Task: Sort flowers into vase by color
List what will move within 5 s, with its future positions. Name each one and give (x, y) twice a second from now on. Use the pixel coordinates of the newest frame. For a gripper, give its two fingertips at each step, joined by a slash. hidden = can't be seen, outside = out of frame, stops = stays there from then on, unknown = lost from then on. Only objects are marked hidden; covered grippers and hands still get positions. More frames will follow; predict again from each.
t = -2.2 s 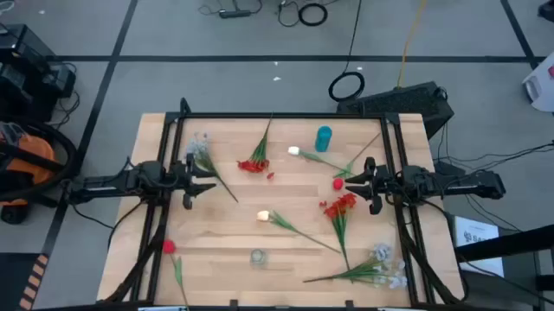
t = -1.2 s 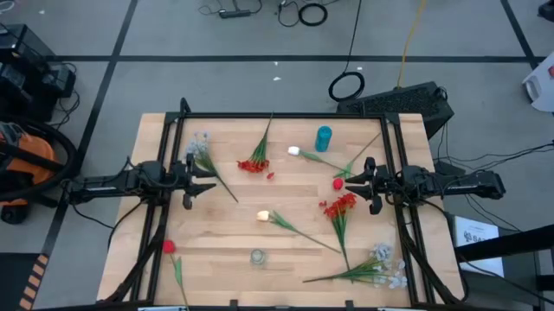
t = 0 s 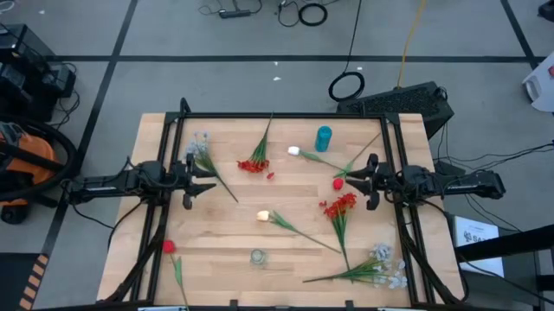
robot's right gripper: (345, 178)/(346, 173) (353, 159)/(354, 154) (349, 122)/(354, 117) (342, 126)/(348, 123) (345, 147)/(352, 145) (345, 182)/(358, 178) (340, 213)/(353, 208) (337, 229)/(350, 224) (336, 230)/(348, 224) (336, 227)/(342, 222) (335, 225)/(338, 223)

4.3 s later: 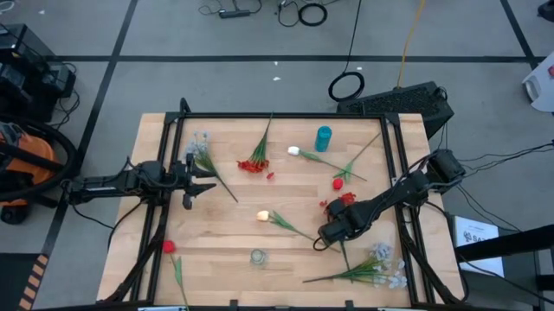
red flower bunch: (339, 218) (335, 217) (331, 216) (323, 198) (313, 181) (296, 191) (273, 210) (248, 222) (245, 229) (247, 232) (241, 230)
pale blue flower bunch: (370, 270) (374, 263) (377, 257) stops
robot's right gripper: (335, 228)/(344, 222) (336, 225)/(340, 222) (333, 223)/(334, 222) (325, 209)/(325, 209) (307, 189)/(307, 189) (288, 201)/(288, 201) (259, 226)/(259, 226) (241, 232)/(241, 232) (239, 238)/(239, 237) (241, 246)/(242, 241) (257, 247)/(259, 231)

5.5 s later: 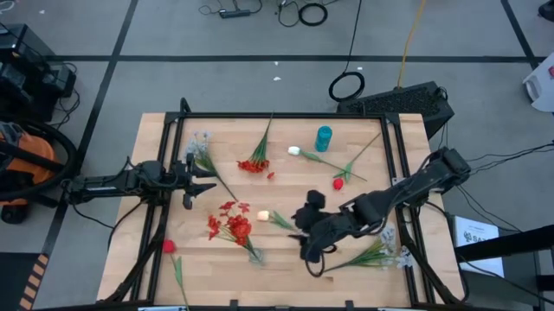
cream tulip: (287, 226) (287, 226) (288, 225) (288, 228) (289, 229) (292, 225) (296, 221) (296, 182) (293, 120) (296, 95) (316, 87)
robot's left gripper: (216, 176)/(216, 185) (216, 176)/(216, 185) (216, 176)/(216, 185) (216, 176)/(216, 185) (216, 176)/(216, 185) (216, 176)/(216, 185) (216, 176)/(216, 185) (216, 176)/(216, 185) (216, 176)/(216, 185) (216, 176)/(216, 185) (214, 165)/(215, 174)
robot's right gripper: (291, 234)/(293, 218) (295, 226)/(297, 213) (292, 229)/(295, 217) (294, 228)/(297, 219) (288, 229)/(291, 220) (290, 233)/(293, 225) (297, 232)/(297, 231) (301, 181)/(301, 181) (297, 123)/(297, 123) (296, 104)/(296, 104) (320, 91)/(320, 91)

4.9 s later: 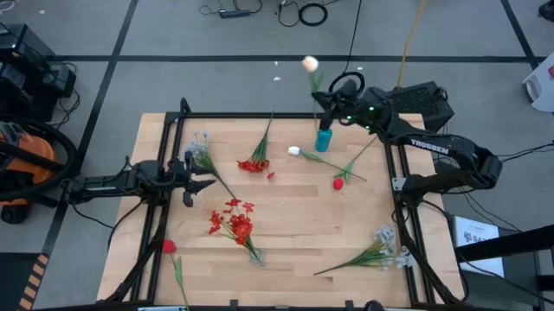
cream tulip: (313, 88) (325, 85) (321, 88) (323, 93) (325, 97) (325, 104) stops
robot's left gripper: (215, 171)/(216, 181) (212, 158)/(214, 166) (214, 158)/(216, 166) (214, 158)/(216, 166) (214, 158)/(216, 165) (213, 157)/(216, 164) (213, 160)/(216, 165) (211, 152)/(211, 152) (207, 150)/(207, 150) (208, 181)/(208, 181) (179, 225)/(180, 225)
robot's right gripper: (314, 92)/(314, 92) (325, 90)/(325, 90) (318, 94)/(318, 94) (322, 99)/(322, 99) (322, 107)/(323, 106) (327, 115)/(330, 111) (349, 115)/(352, 112) (361, 154)/(361, 154) (353, 174)/(353, 174) (355, 176)/(355, 176) (349, 174)/(349, 174)

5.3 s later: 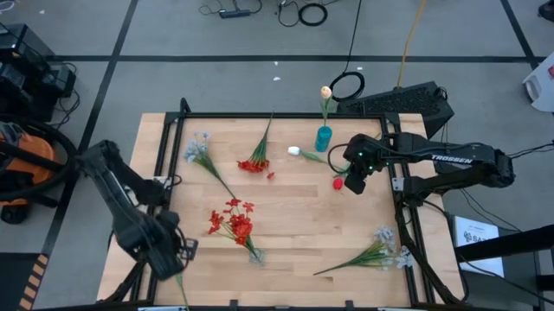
red tulip: (177, 270) (177, 270) (177, 270) (177, 269) (177, 268) (178, 267) (186, 261) (194, 231) (199, 186) (203, 152) (212, 166)
robot's left gripper: (172, 246)/(174, 247) (178, 265)/(181, 265) (170, 270)/(180, 272) (174, 282)/(181, 283) (171, 275)/(178, 276) (180, 277)/(187, 278) (188, 272)/(189, 272) (192, 241)/(192, 241) (202, 195)/(202, 195) (192, 151)/(192, 151) (191, 157)/(191, 157)
robot's right gripper: (347, 173)/(347, 173) (344, 172)/(344, 172) (344, 172)/(344, 172) (343, 171)/(343, 171) (341, 171)/(341, 171) (341, 171)/(341, 171) (340, 171)/(340, 171) (340, 171)/(340, 171) (339, 170)/(339, 170) (336, 168)/(336, 168) (334, 167)/(334, 167)

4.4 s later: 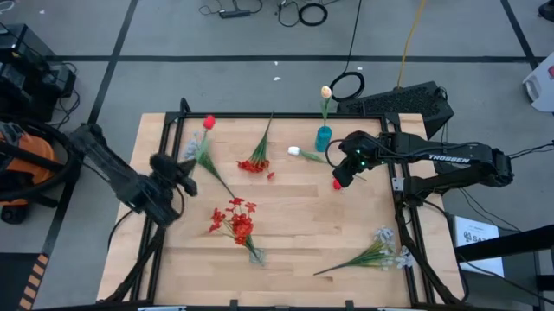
red tulip: (202, 149) (210, 163) (218, 178) stops
robot's left gripper: (195, 159)/(195, 159) (190, 155)/(190, 155) (187, 158)/(192, 160) (195, 149)/(202, 151) (221, 159)/(224, 162) (225, 169)/(227, 171) (230, 165)/(234, 169) (231, 168)/(235, 174) (231, 169)/(235, 174) (231, 171)/(234, 176) (232, 169)/(233, 170)
robot's right gripper: (336, 169)/(336, 169) (334, 167)/(334, 167) (335, 164)/(335, 164) (329, 167)/(329, 167) (325, 177)/(325, 177) (326, 176)/(326, 176) (326, 176)/(326, 176) (326, 176)/(326, 176) (326, 176)/(326, 176) (326, 176)/(326, 176) (326, 181)/(326, 181)

